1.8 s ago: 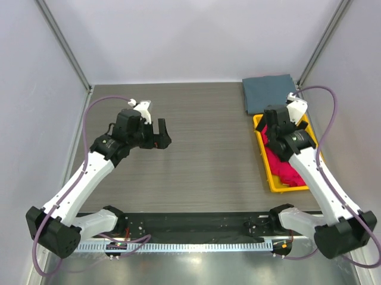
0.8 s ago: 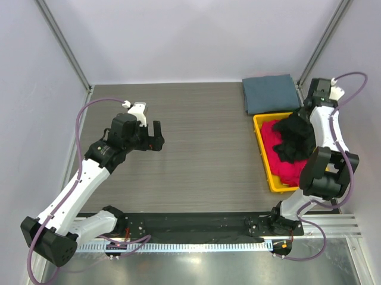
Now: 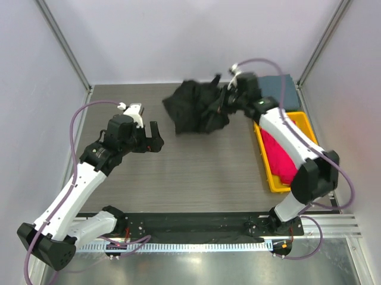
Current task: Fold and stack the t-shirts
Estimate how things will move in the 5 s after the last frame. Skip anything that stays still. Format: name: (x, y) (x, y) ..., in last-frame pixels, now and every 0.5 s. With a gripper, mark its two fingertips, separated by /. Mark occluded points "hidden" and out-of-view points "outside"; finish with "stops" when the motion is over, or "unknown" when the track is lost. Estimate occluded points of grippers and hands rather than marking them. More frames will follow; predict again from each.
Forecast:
black t-shirt: (197, 107) (193, 123) (189, 139) (189, 140) (179, 135) (176, 133) (176, 133) (177, 132) (184, 131) (195, 131) (197, 131)
robot's left gripper: (143, 141)/(163, 141) (151, 157)/(169, 154) (160, 169)/(175, 165) (168, 165)/(173, 163) (145, 144)/(153, 140) (147, 169)/(153, 166) (153, 171)/(154, 170) (159, 167)/(159, 167) (150, 158)/(150, 158) (139, 156)/(139, 156) (173, 168)/(180, 165)
robot's right gripper: (209, 108)/(211, 108) (207, 135)/(215, 135) (214, 143)/(222, 143) (221, 159)/(229, 160) (218, 164)/(225, 166) (212, 164)/(219, 166) (207, 167)/(215, 168) (187, 160)/(196, 163) (213, 151)/(213, 151) (235, 149)/(241, 151) (235, 147)/(242, 149)

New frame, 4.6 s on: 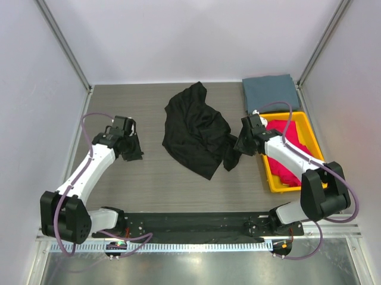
black t-shirt: (197, 131) (197, 131) (195, 132) (192, 132) (188, 132) (188, 132) (188, 132) (187, 132) (185, 132) (178, 131) (166, 128)
robot's left gripper: (142, 157)/(142, 157) (177, 170)/(184, 167) (197, 171)/(201, 169) (163, 159)/(163, 159) (150, 165)/(156, 163) (154, 173)/(156, 172) (155, 168)/(155, 168) (157, 169)/(157, 169) (137, 156)/(137, 156) (114, 154)/(114, 154) (126, 158)/(126, 158)
robot's right gripper: (236, 149)/(241, 152) (235, 146)/(242, 149) (236, 145)/(242, 148) (231, 150)/(236, 152) (227, 151)/(232, 153) (226, 153)/(231, 155) (204, 158)/(212, 158) (197, 152)/(200, 152) (228, 132)/(229, 132) (223, 110)/(223, 110) (217, 102)/(223, 102)

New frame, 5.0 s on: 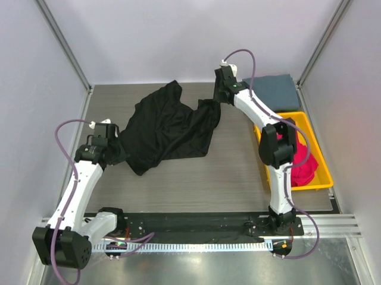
black t-shirt: (166, 128) (166, 129) (166, 129) (168, 128) (172, 130) (177, 131) (179, 122) (184, 113) (185, 140) (177, 115) (165, 99)
robot's left gripper: (125, 157)/(125, 157) (136, 158)/(136, 158) (136, 158)/(136, 158) (136, 158)/(136, 158) (133, 157)/(133, 157) (129, 158)/(129, 158) (122, 135)/(122, 135) (84, 88)/(84, 88) (96, 88)/(96, 88) (106, 54)/(106, 54) (74, 64)/(74, 64)
robot's right gripper: (216, 99)/(223, 100) (190, 135)/(196, 132) (189, 146)/(194, 142) (199, 141)/(199, 141) (217, 133)/(219, 132) (226, 153)/(226, 153) (242, 130)/(242, 130) (270, 89)/(270, 89) (277, 87)/(277, 87) (252, 61)/(252, 61) (273, 76)/(273, 76)

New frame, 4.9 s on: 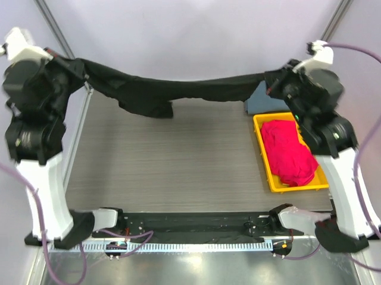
black t-shirt: (164, 94) (174, 133) (181, 153) (181, 153) (181, 153) (182, 154) (182, 157) (182, 160) stops
robot's left gripper: (80, 59)/(80, 59) (46, 88)/(46, 88) (111, 72)/(111, 72) (137, 98)/(137, 98) (141, 96)/(141, 96) (130, 101)/(130, 101) (130, 115)/(130, 115) (127, 125)/(127, 125) (129, 147)/(129, 147) (129, 149)/(129, 149) (132, 157)/(132, 157)
robot's right gripper: (267, 72)/(267, 72) (304, 95)/(304, 95) (261, 85)/(261, 85) (238, 110)/(238, 110) (236, 104)/(236, 104) (239, 105)/(239, 105) (243, 112)/(243, 112) (244, 122)/(244, 122) (244, 130)/(244, 130) (244, 132)/(244, 132) (245, 134)/(245, 134)

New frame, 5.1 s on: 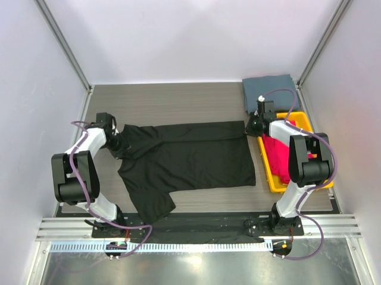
robot's left gripper: (132, 157)/(132, 157) (127, 148)/(130, 146) (133, 144)/(135, 142) (132, 141)/(135, 139) (132, 140)/(134, 137) (132, 140)/(135, 137) (132, 140)/(135, 137) (129, 143)/(132, 140) (129, 159)/(132, 157) (130, 162)/(133, 160) (132, 162)/(132, 162)
robot's right gripper: (245, 133)/(245, 133) (216, 124)/(222, 126) (164, 142)/(169, 144) (157, 148)/(161, 149) (155, 148)/(159, 149) (155, 148)/(158, 149) (157, 149)/(157, 149) (160, 149)/(160, 149) (161, 153)/(161, 153) stops

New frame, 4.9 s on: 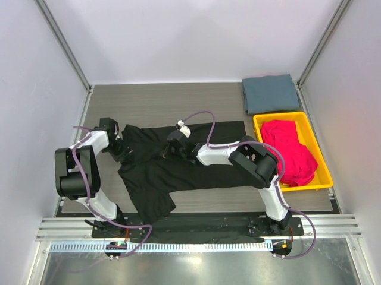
black t-shirt: (182, 162) (182, 162) (182, 162) (182, 163) (182, 163) (182, 163) (182, 163) (181, 162) (179, 159) (178, 150) (177, 145)
robot's left gripper: (132, 162)/(133, 161) (131, 157)/(131, 157) (138, 160)/(138, 160) (140, 164)/(140, 164) (139, 167)/(139, 167) (145, 167)/(145, 167) (139, 142)/(141, 140) (130, 133)/(132, 132) (123, 132)/(125, 131) (127, 113)/(128, 112) (122, 127)/(125, 125)
robot's right gripper: (161, 155)/(161, 155) (161, 153)/(161, 153) (165, 150)/(165, 150) (168, 152)/(168, 152) (169, 154)/(169, 154) (171, 155)/(171, 155) (177, 155)/(180, 155) (208, 133)/(209, 133) (226, 127)/(227, 128) (227, 116)/(229, 117) (230, 114)/(235, 115)

